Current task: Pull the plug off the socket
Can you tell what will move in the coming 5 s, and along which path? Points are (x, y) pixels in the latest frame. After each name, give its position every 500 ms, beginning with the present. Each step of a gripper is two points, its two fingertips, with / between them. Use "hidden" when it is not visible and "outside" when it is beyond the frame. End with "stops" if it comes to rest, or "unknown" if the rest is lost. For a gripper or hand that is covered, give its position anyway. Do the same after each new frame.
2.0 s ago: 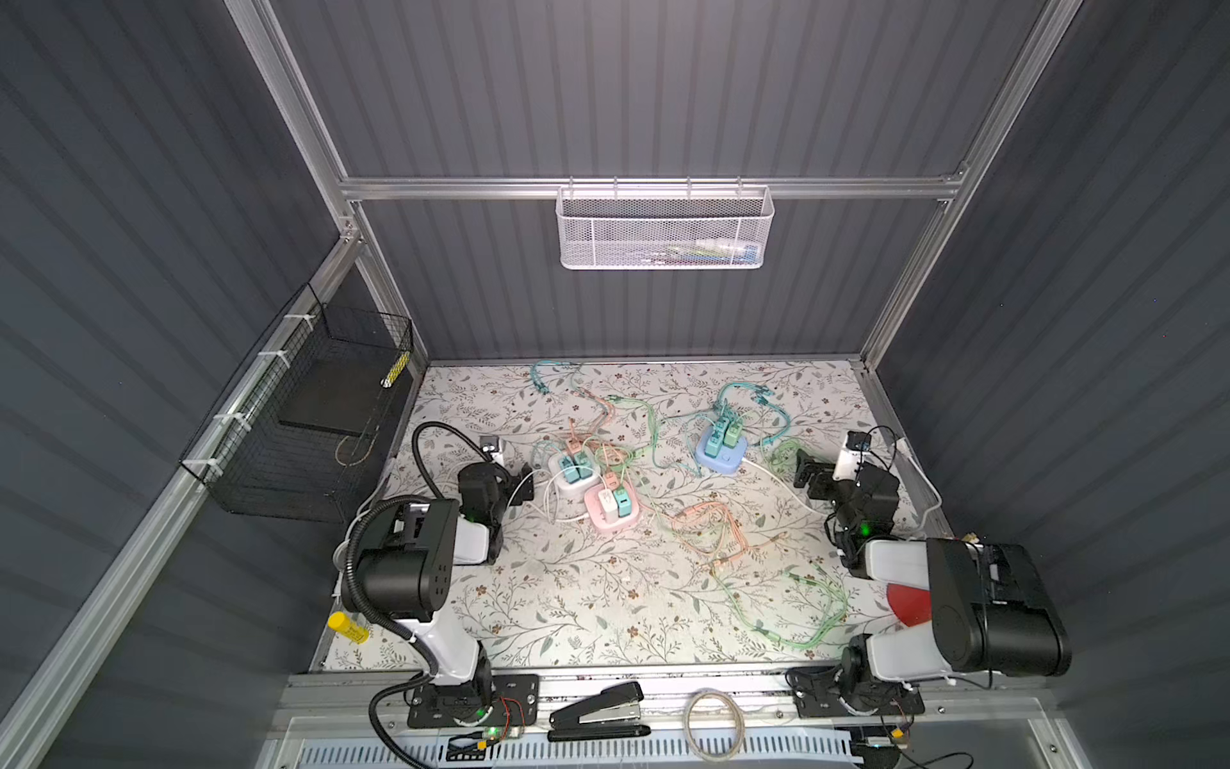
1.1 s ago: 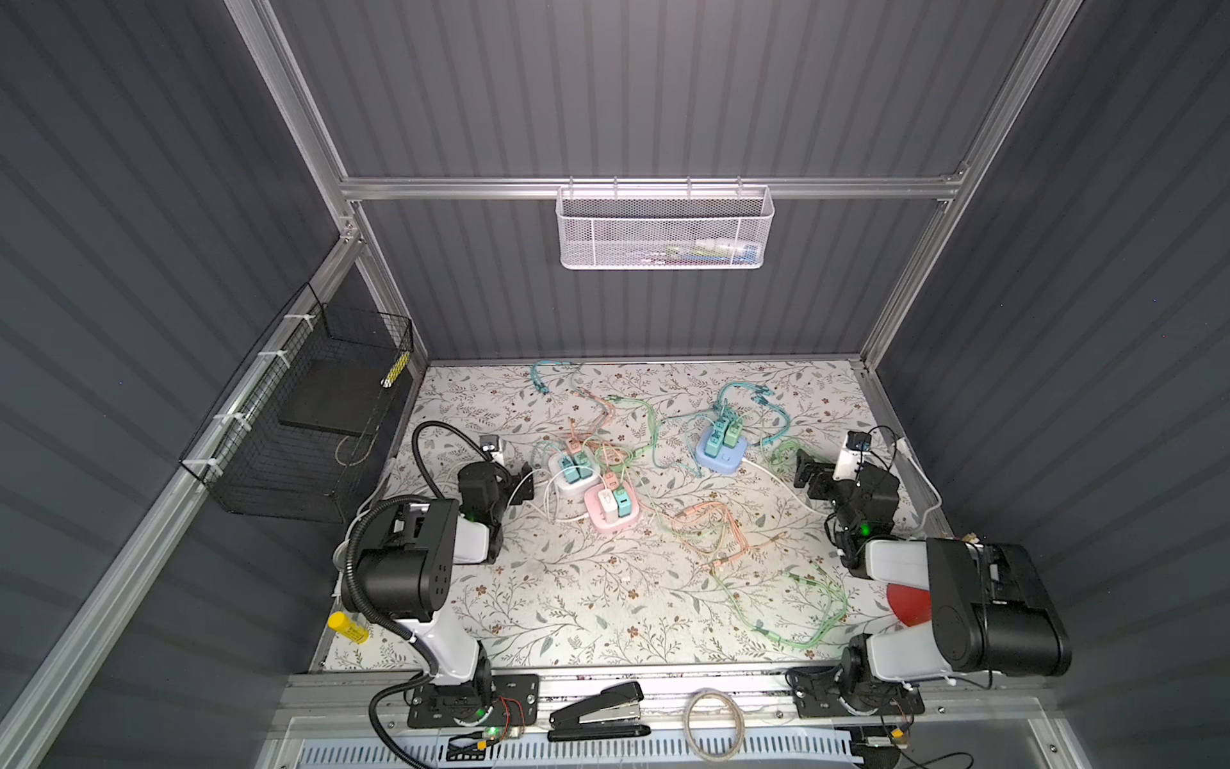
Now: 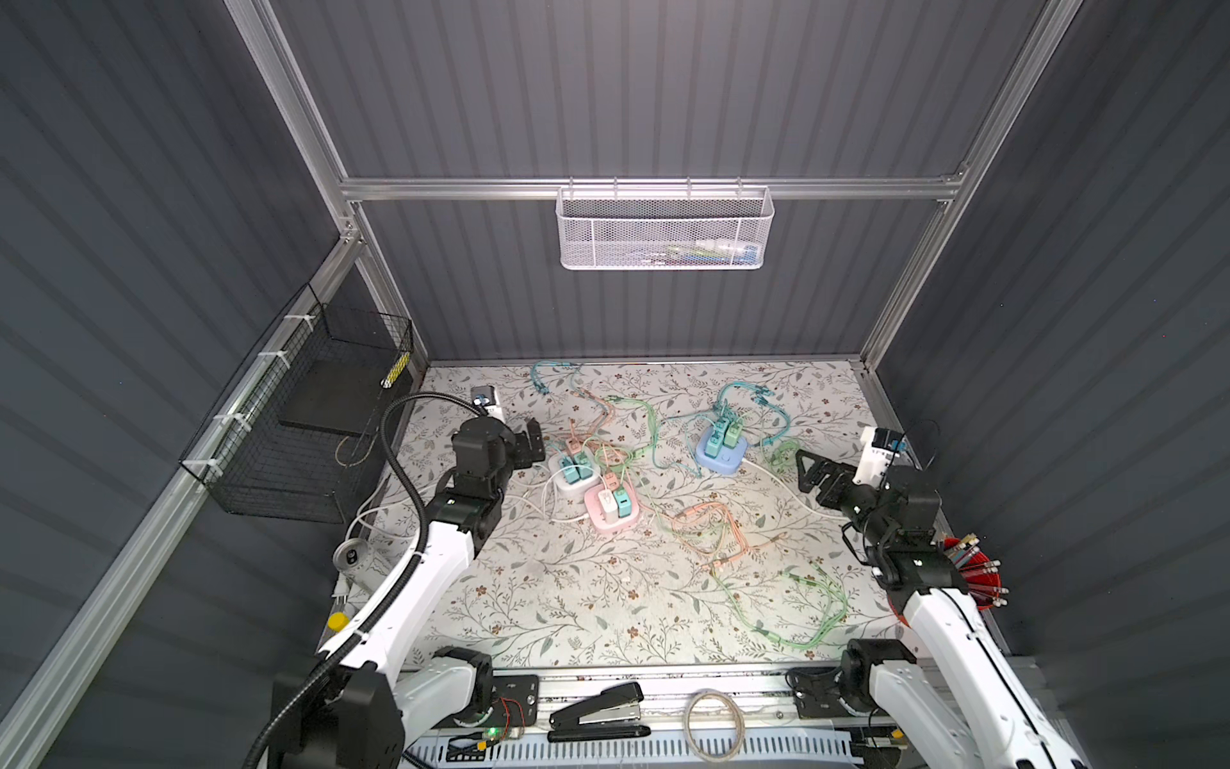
pink power socket: (611, 506) (611, 506) (613, 506) (615, 506) (619, 505) (625, 503) (631, 502) stops
left gripper: (536, 421)/(544, 458) (582, 471)/(580, 509) (603, 496)/(595, 532) (623, 522)/(609, 554) (631, 526)/(615, 557) (635, 522)/(619, 553) (639, 518)/(622, 549) (627, 515)/(609, 543) (630, 515)/(610, 540) (638, 508)/(617, 531) (640, 508)/(617, 532)
right gripper: (798, 452)/(799, 488) (725, 494)/(738, 531) (691, 495)/(702, 526) (658, 496)/(667, 522) (652, 497)/(661, 521) (656, 498)/(666, 522) (660, 500)/(671, 523) (653, 492)/(665, 512) (646, 485)/(658, 504) stops

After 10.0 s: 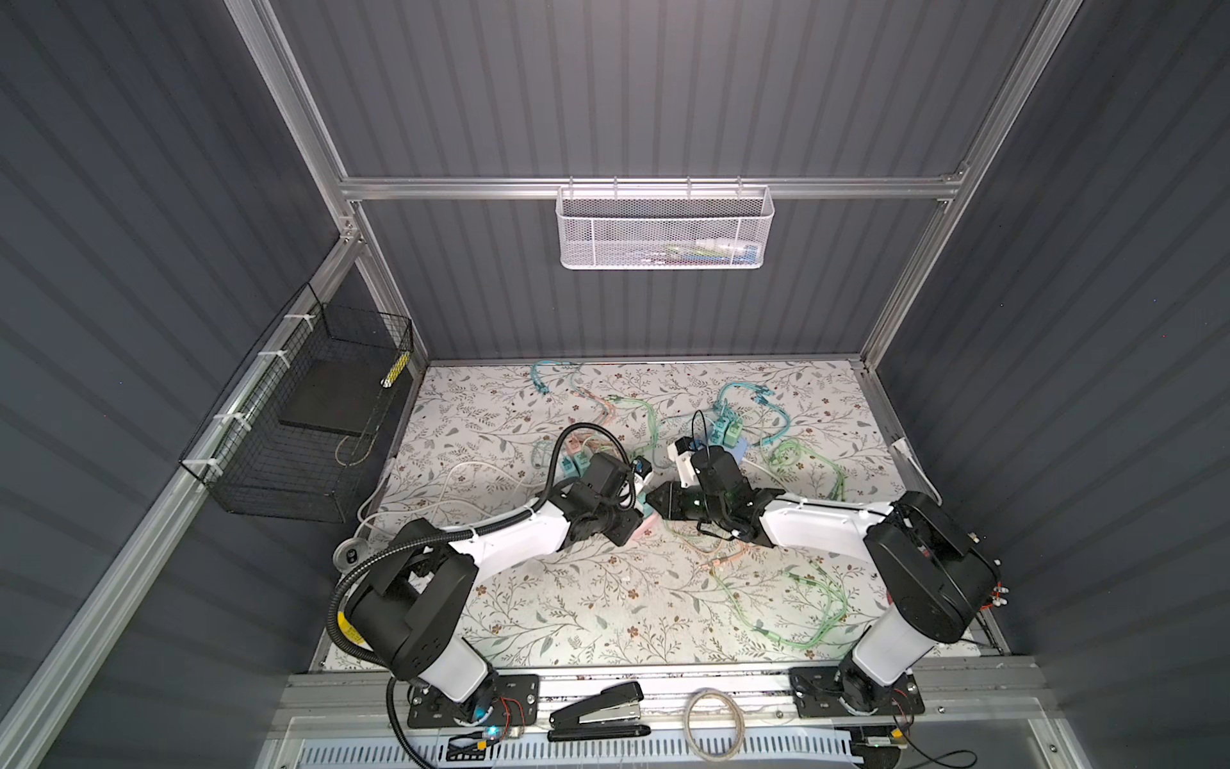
left gripper: (642, 519)/(623, 544) (642, 517)/(623, 542) (644, 517)/(625, 544) (650, 517)/(628, 544) (644, 540)/(619, 565) (638, 556)/(617, 581) (638, 556)/(621, 583) (638, 557)/(624, 585) (639, 556)/(628, 585) (642, 548)/(630, 579) (639, 528)/(630, 560)

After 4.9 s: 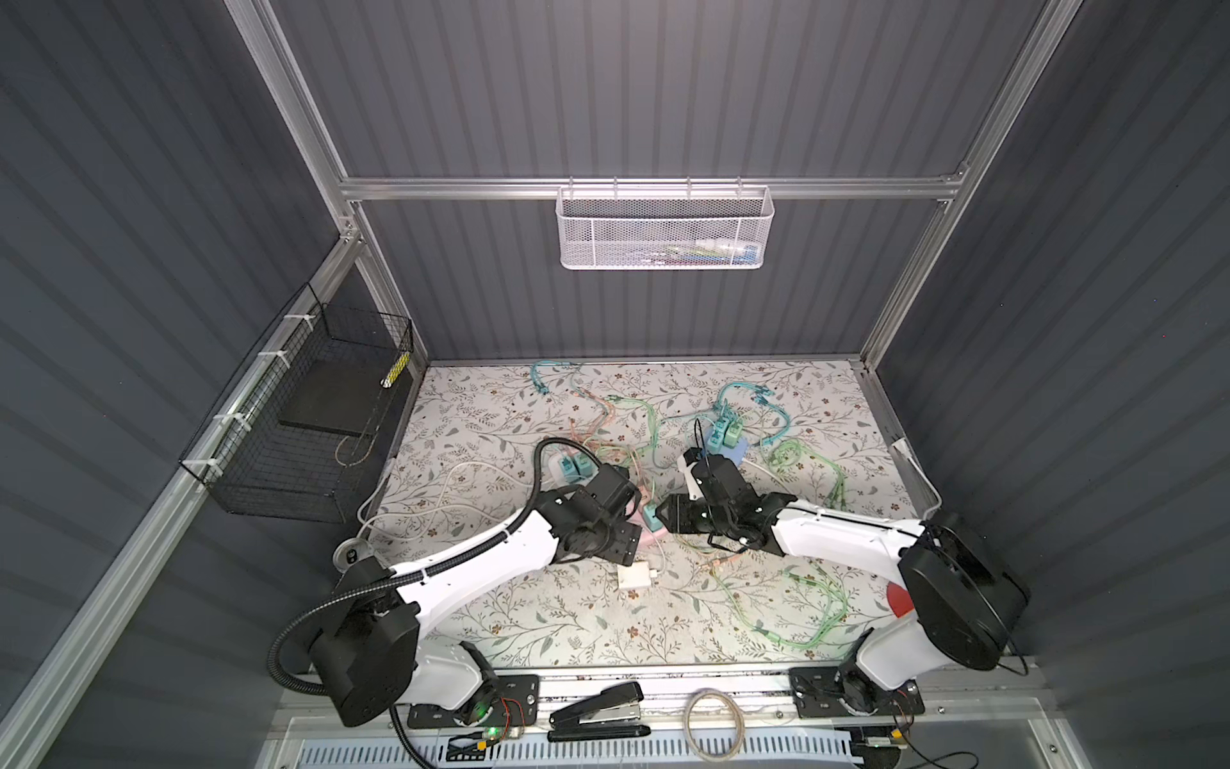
left gripper: (640, 533)/(630, 565) (636, 508)/(628, 540) (634, 504)/(627, 534) (639, 507)/(630, 537) (641, 509)/(632, 540) (644, 511)/(634, 542) (646, 507)/(637, 537) (648, 503)/(640, 532) stops

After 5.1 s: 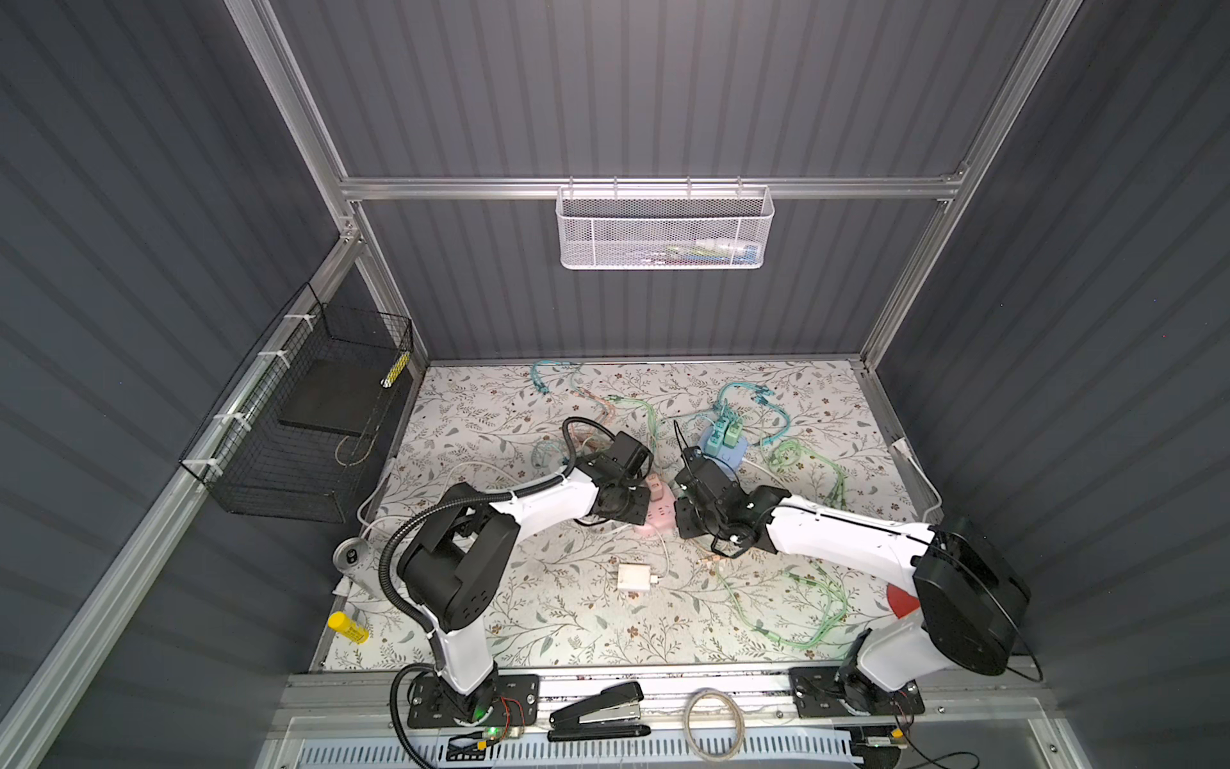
right gripper: (675, 504)/(680, 536) (700, 508)/(704, 539) (704, 514)/(710, 543) (710, 517)/(715, 544) (706, 512)/(710, 539) (693, 503)/(697, 531) (683, 495)/(686, 522) (675, 490)/(679, 514) (673, 487)/(676, 510) stops

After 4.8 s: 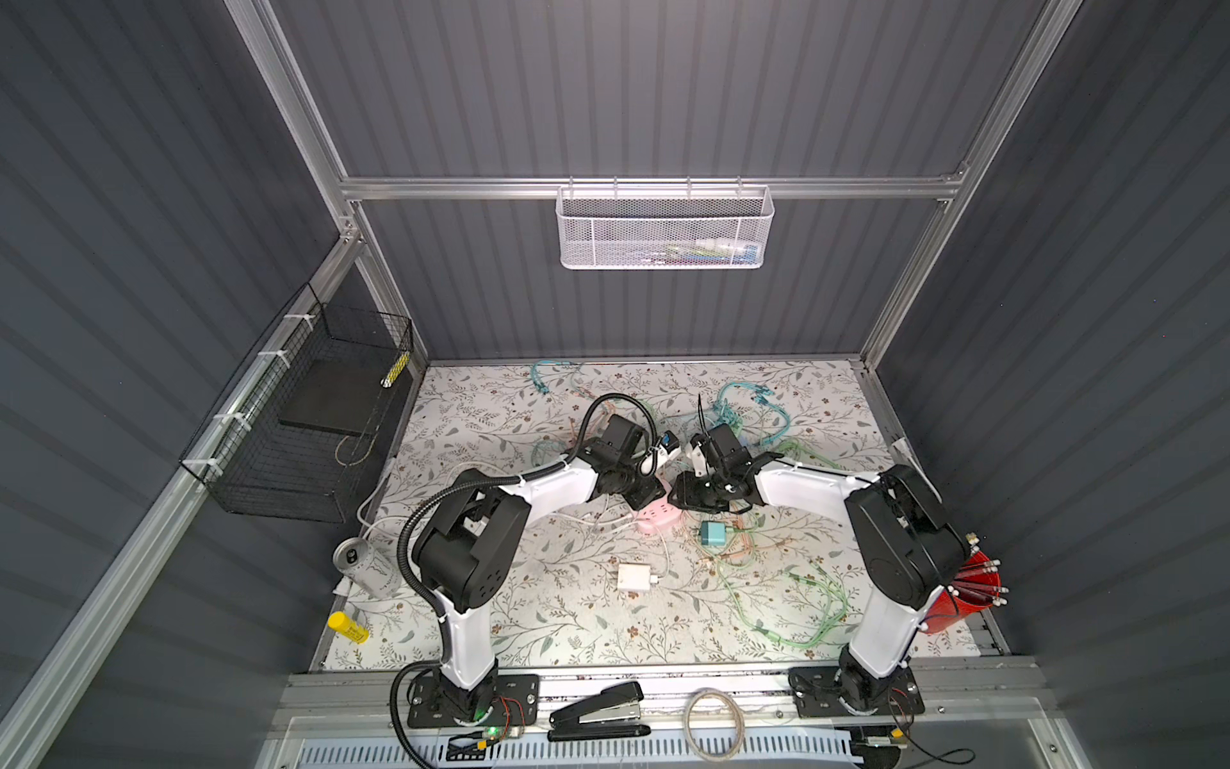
left gripper: (665, 490)/(638, 509) (664, 490)/(637, 508) (663, 490)/(635, 508) (661, 492)/(633, 509) (664, 492)/(637, 509) (667, 490)/(639, 509) (670, 489)/(640, 508) (674, 485)/(643, 504) (686, 481)/(657, 497) (695, 486)/(670, 501) (701, 490)/(680, 505)
right gripper: (671, 483)/(673, 506) (670, 483)/(672, 506) (669, 483)/(671, 506) (669, 483)/(671, 504) (669, 483)/(671, 504) (668, 490)/(672, 510) (667, 499)/(673, 518) (678, 499)/(684, 520) (702, 500)/(709, 522) (715, 501)/(723, 525) (723, 502)/(732, 527)

